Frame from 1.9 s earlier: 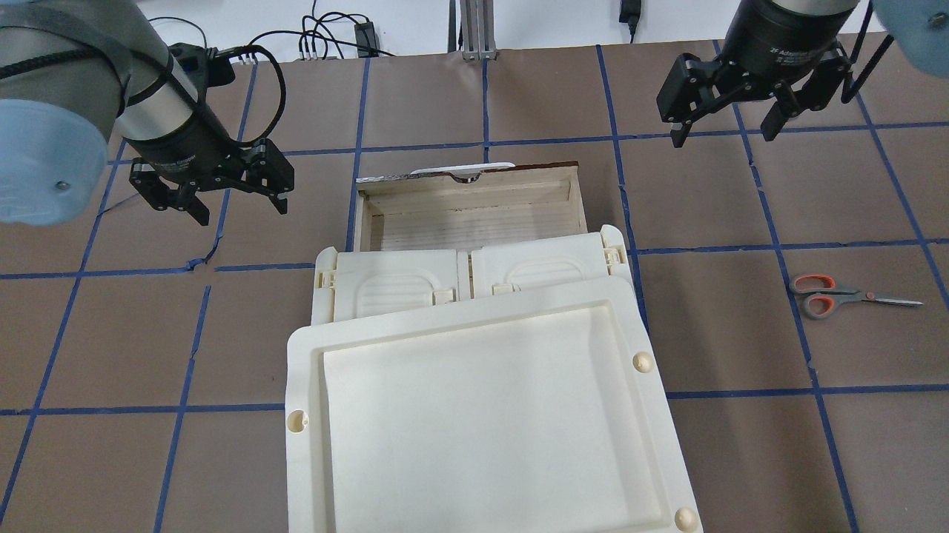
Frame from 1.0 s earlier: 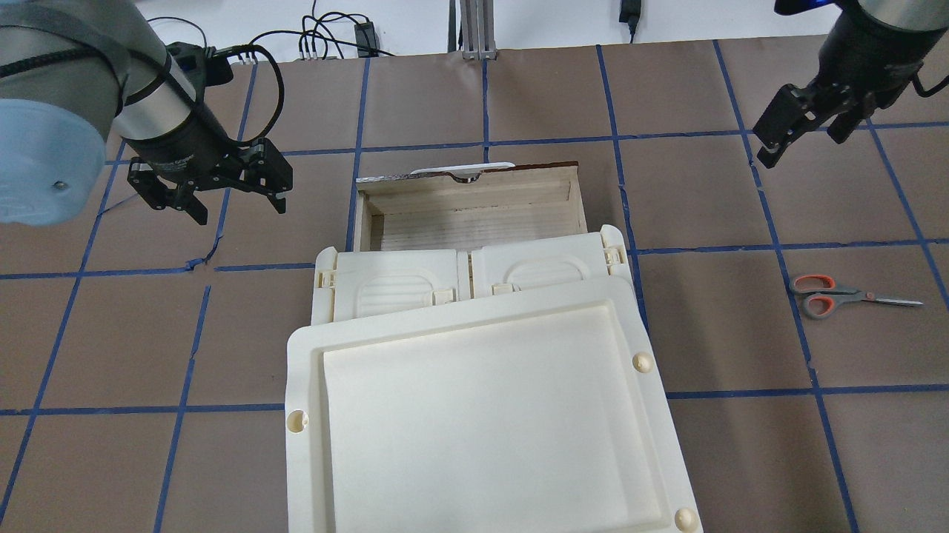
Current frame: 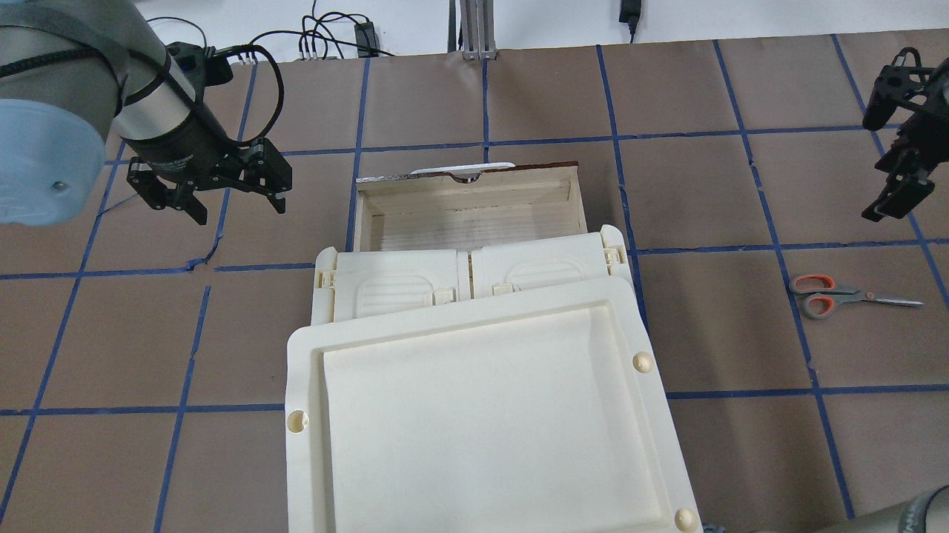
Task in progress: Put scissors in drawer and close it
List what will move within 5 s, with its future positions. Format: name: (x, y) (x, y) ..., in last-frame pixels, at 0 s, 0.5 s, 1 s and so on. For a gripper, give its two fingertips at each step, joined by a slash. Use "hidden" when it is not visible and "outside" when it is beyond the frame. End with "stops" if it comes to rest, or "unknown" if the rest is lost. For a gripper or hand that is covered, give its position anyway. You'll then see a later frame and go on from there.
orange and grey scissors: (842, 296) (842, 296) (842, 296) (842, 296) (842, 296) (842, 296) (843, 297) (847, 298) (852, 248) (822, 177) (696, 134)
robot's right gripper: (869, 216)/(881, 171) (868, 257)/(869, 209) (860, 296)/(857, 246) (858, 303)/(850, 255) (857, 314)/(846, 266) (863, 320)/(852, 274) (859, 320)/(849, 281) (856, 307)/(853, 290) (879, 272)/(877, 254) (832, 189)/(833, 171) (702, 146)/(701, 126)

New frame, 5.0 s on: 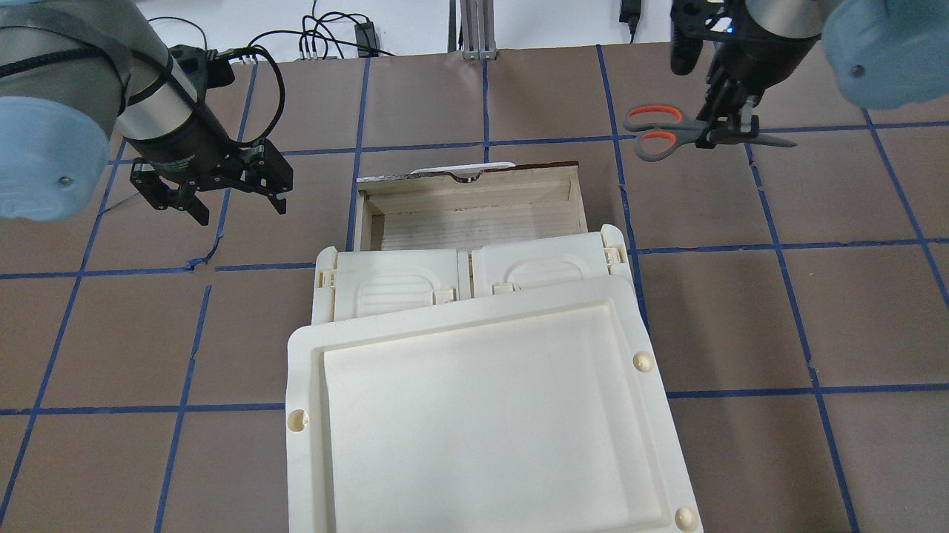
orange and grey scissors: (694, 133) (574, 152) (529, 172) (493, 192) (461, 212) (463, 225) (464, 232) (461, 231) (457, 230) stops
robot's right gripper: (700, 146)/(699, 127) (579, 164)/(578, 145) (510, 186)/(509, 168) (489, 201)/(488, 183) (472, 221)/(472, 203) (473, 235)/(473, 217) (477, 246)/(476, 228) (472, 243)/(471, 225) (465, 240)/(465, 223) (465, 243)/(465, 226) (463, 247)/(463, 229)

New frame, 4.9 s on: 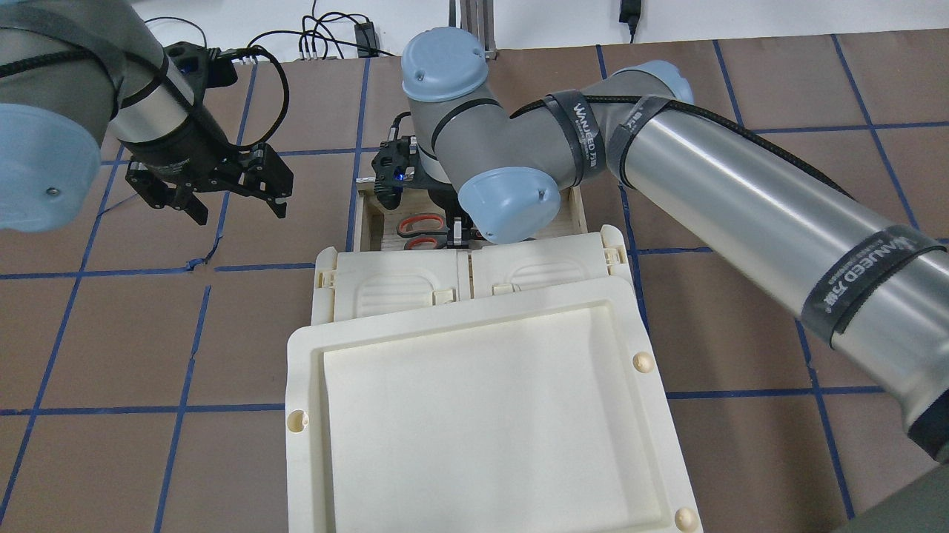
orange and grey scissors: (452, 234) (452, 237) (452, 240) (452, 240) (452, 240) (452, 240) (452, 240) (451, 241) (449, 242) (445, 247) (450, 259)
wooden drawer with white handle: (470, 213) (470, 213) (470, 213) (470, 213) (470, 213) (470, 213) (470, 213) (469, 214) (468, 215) (464, 220) (468, 233)
robot's left gripper: (209, 218)/(281, 210) (209, 218)/(281, 211) (209, 218)/(281, 210) (194, 190)/(267, 182) (231, 136)/(295, 130) (290, 137)/(343, 124) (312, 166)/(363, 152) (321, 182)/(371, 167) (325, 199)/(376, 183) (324, 212)/(376, 195) (323, 223)/(376, 205)
robot's right gripper: (463, 246)/(464, 229) (462, 255)/(464, 219) (477, 222)/(484, 166) (551, 164)/(578, 108) (664, 142)/(723, 101) (714, 143)/(798, 130) (679, 131)/(768, 139) (676, 136)/(765, 142) (690, 141)/(780, 139) stops

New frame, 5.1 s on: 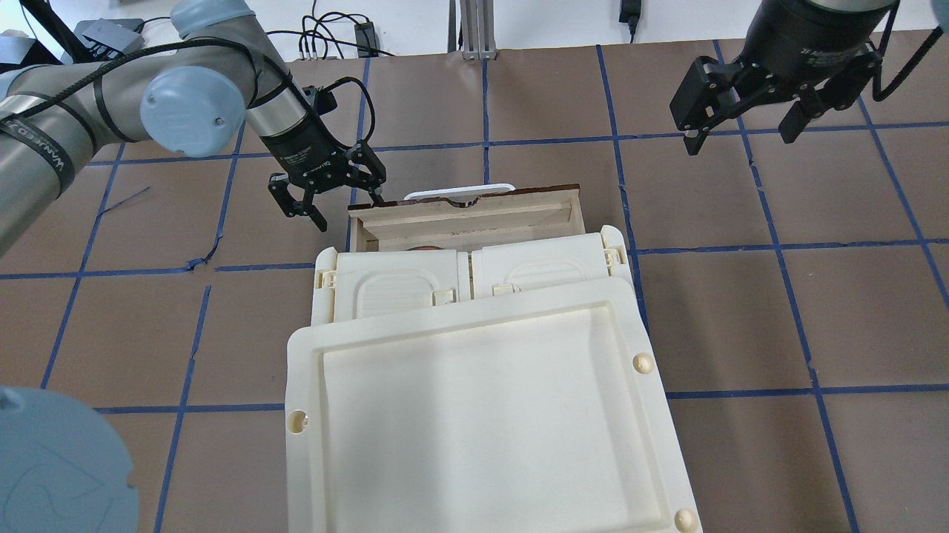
wooden drawer with white handle: (469, 237) (469, 248) (470, 265) (470, 283) hidden hidden hidden hidden hidden hidden hidden
robot's left gripper: (327, 226)/(379, 206) (332, 238)/(384, 215) (329, 255)/(383, 231) (329, 278)/(385, 252) (327, 293)/(385, 266) (325, 298)/(384, 271) (326, 263)/(383, 237) (273, 176)/(336, 164) (213, 172)/(286, 172) (198, 193)/(274, 195) (206, 206)/(281, 207)

